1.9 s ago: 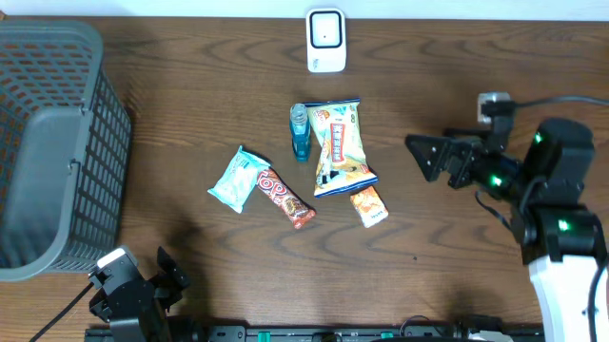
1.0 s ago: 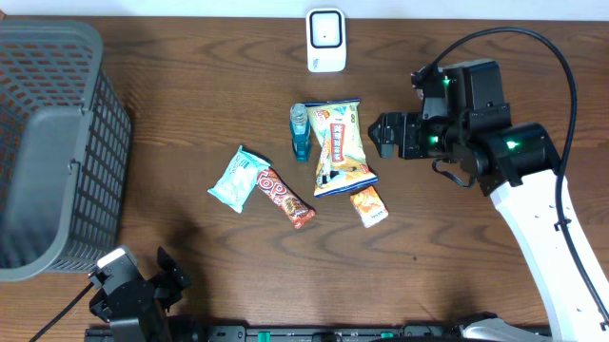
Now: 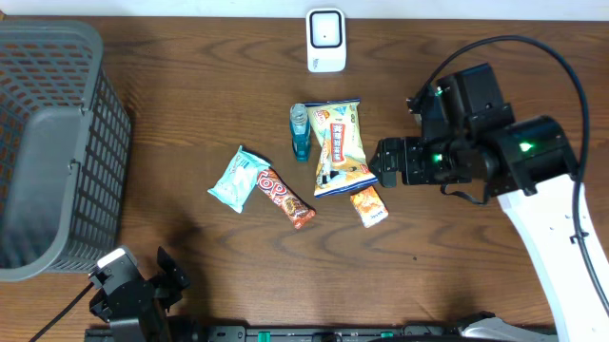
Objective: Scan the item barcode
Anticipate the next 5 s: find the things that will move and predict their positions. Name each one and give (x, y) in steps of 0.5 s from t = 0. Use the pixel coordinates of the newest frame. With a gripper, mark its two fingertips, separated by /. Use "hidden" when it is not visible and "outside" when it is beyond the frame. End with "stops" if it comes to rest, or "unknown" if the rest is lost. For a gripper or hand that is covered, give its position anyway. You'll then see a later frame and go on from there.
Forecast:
teal mouthwash bottle: (300, 133) (300, 133) (300, 133) (300, 133) (300, 133) (299, 134) (297, 137) (295, 141) (308, 144) (326, 159) (321, 185)
robot's right gripper: (371, 165)/(421, 164) (361, 157)/(410, 152) (333, 137)/(380, 131) (301, 98)/(350, 94) (269, 89)/(317, 89) (263, 99)/(305, 101) (275, 115)/(312, 117) (293, 123)/(307, 122) (295, 140)/(306, 137) (336, 132)/(343, 128) (323, 169)/(324, 166)

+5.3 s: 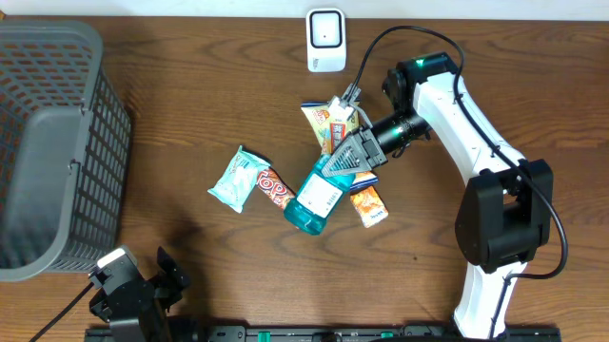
teal mouthwash bottle: (321, 194) (357, 156) (375, 114) hidden (361, 9) (381, 24) (442, 44) (504, 64) (551, 109) (590, 170) (598, 182)
robot's right gripper: (324, 173)/(325, 170) (341, 147)/(348, 141) (363, 91)/(377, 88) (365, 43)/(379, 40) outside (320, 10)/(329, 4) (318, 16)/(326, 9) (452, 8)/(463, 1) (571, 95)/(585, 92) (596, 139)/outside (584, 129)/outside

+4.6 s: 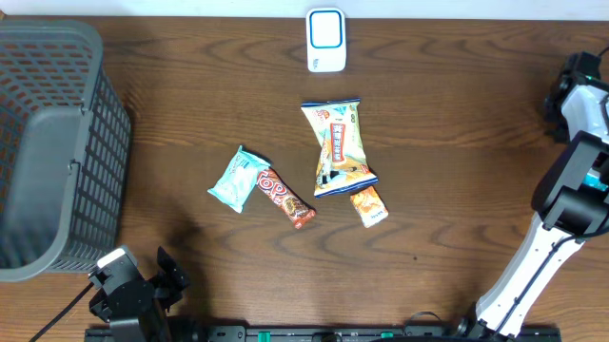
yellow snack bag: (339, 147) (339, 147) (339, 147) (339, 147) (331, 142) (323, 137) (289, 140) (258, 174) (297, 204) (322, 203) (336, 182)
robot's right gripper: (591, 142)/outside (574, 110)/outside (381, 65)/(425, 76) (314, 137)/(350, 128) (348, 145)/(348, 145) (311, 140)/(311, 140) (274, 138)/(274, 138) (248, 177)/(248, 177) (280, 206)/(280, 206) (332, 241)/(332, 241) (329, 230)/(329, 229)

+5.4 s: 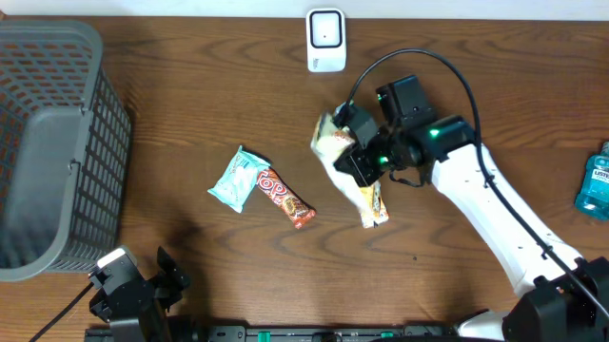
yellow snack bag: (347, 165) (356, 103) (365, 41) (370, 41) (422, 60) (522, 102) (549, 124) stops
robot's right gripper: (338, 164)/(339, 163) (360, 111)/(361, 111) (352, 34)/(353, 34) (357, 40)/(358, 40) (407, 57)/(407, 57) (537, 94)/(537, 94) (543, 103)/(583, 124) (490, 48)/(542, 74) (417, 103)/(478, 121) (379, 175)/(418, 196) (373, 203)/(395, 223)

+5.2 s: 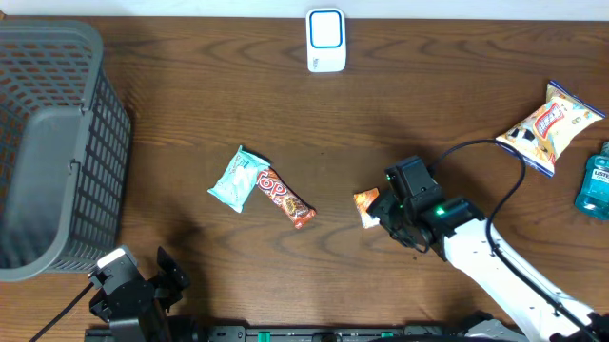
small orange tissue pack: (371, 207) (371, 207) (368, 206) (358, 211) (343, 229) (333, 232) (331, 212) (329, 193) (334, 131) (326, 63) (325, 25)
robot's right gripper: (373, 204)/(390, 221) (371, 210)/(386, 225) (374, 209)/(374, 209) (360, 208)/(360, 208) (344, 243)/(344, 243) (344, 246)/(344, 246) (344, 246)/(344, 246) (341, 208)/(341, 208) (338, 134)/(338, 134) (340, 67)/(340, 67) (338, 17)/(338, 17)

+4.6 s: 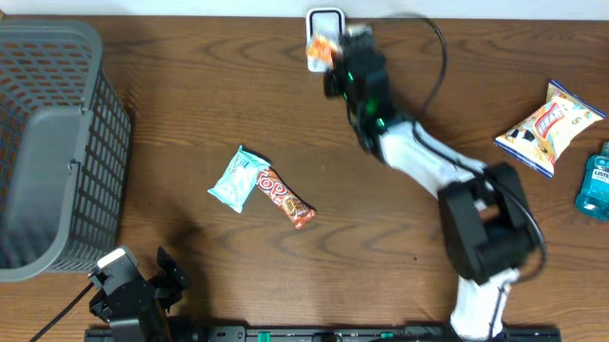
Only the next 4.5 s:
small orange tissue pack: (324, 50) (326, 19) hidden hidden hidden (568, 176) stops
robot's right gripper: (336, 46)/(336, 46) (339, 16)/(339, 16) (348, 27)/(348, 27) (445, 84)/(445, 84) (580, 148)/(581, 148) (565, 130)/(603, 163) (409, 93)/(456, 110) (286, 163)/(319, 145) (260, 195)/(282, 173) (282, 193)/(286, 187)

